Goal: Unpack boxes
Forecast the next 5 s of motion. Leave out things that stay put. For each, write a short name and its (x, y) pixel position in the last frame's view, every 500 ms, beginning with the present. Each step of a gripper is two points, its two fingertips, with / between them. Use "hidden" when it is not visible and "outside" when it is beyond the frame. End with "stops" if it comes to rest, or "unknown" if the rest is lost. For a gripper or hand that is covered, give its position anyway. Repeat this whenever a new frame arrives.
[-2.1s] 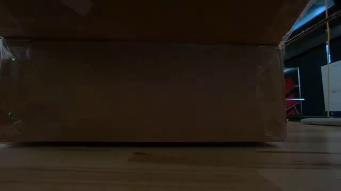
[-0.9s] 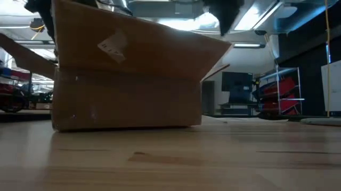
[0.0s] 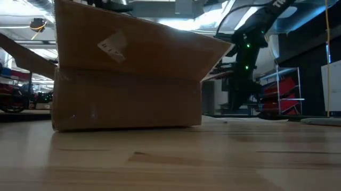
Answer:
open cardboard box: (128, 75) (117, 74) (107, 73) (103, 73) stops
translucent mesh zipper pouch: (237, 120) (237, 120) (237, 120) (237, 120) (238, 119) (247, 115) (248, 86) (224, 54) (195, 21) (183, 8) (181, 8)
left gripper: (133, 9)/(130, 13) (140, 10)/(136, 11) (144, 10)/(140, 9) (144, 10)/(140, 9) (144, 10)/(140, 9) (145, 10)/(141, 9) (144, 13)/(142, 10) (148, 12)/(143, 7) (153, 10)/(144, 3) (160, 8)/(149, 1) (163, 6)/(151, 0)
right gripper: (232, 111)/(235, 109) (221, 113)/(219, 110) (213, 118)/(207, 112) (210, 123)/(205, 114) (209, 123)/(207, 115) (218, 111)/(218, 107) (218, 55)/(219, 52) outside outside outside outside

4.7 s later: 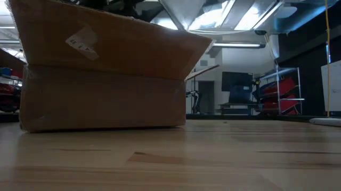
translucent mesh zipper pouch: (182, 8) (181, 8) (175, 8) (174, 13) (172, 17) (174, 22) (177, 27) (179, 30) (174, 26) (172, 22) (189, 24)
left gripper: (164, 7)/(152, 1) (163, 6)/(150, 0) (153, 7)/(150, 3) (147, 6)/(144, 2) (140, 5)/(138, 2) (140, 4)/(138, 2) (144, 2)/(143, 1) (147, 2)/(145, 1) (143, 2)/(142, 1) (145, 1)/(143, 1) (163, 12)/(162, 11)

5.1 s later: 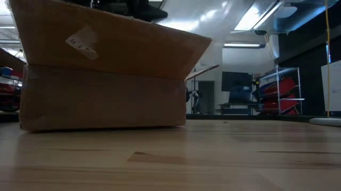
translucent mesh zipper pouch: (193, 25) (200, 19) (210, 22) (215, 22) (212, 21) (205, 18) (201, 17) (203, 20) (205, 23) (198, 38) (189, 56)
left gripper: (168, 15)/(167, 13) (167, 19)/(166, 18) (167, 20)/(166, 18) (167, 20)/(166, 19) (167, 21)/(166, 19) (167, 20)/(166, 19) (167, 20)/(166, 19) (167, 21)/(166, 19) (167, 22)/(166, 20) (168, 19)/(167, 17) (169, 15)/(168, 14)

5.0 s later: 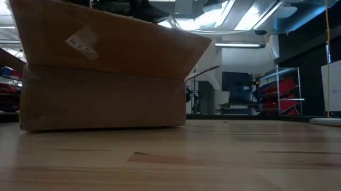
translucent mesh zipper pouch: (189, 56) (191, 42) (191, 30) (184, 24) (187, 22) (189, 20) (184, 22) (189, 30) (190, 30) (192, 37) (198, 36)
left gripper: (169, 15)/(168, 14) (166, 7)/(164, 7) (164, 1)/(160, 2) outside outside outside outside outside (171, 2)/(168, 1) (172, 1)/(169, 0) outside

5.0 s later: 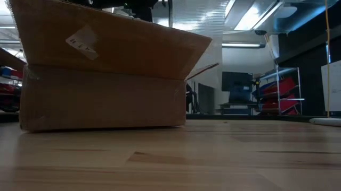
translucent mesh zipper pouch: (198, 36) (198, 37) (196, 36) (199, 35) (193, 28) (197, 32) (195, 27) (197, 27) (197, 27) (195, 25) (193, 25)

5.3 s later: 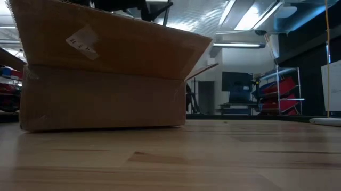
translucent mesh zipper pouch: (191, 25) (192, 25) (192, 25) (192, 25) (191, 25) (191, 24) (197, 24) (205, 25) (203, 18) (203, 10) (205, 5)

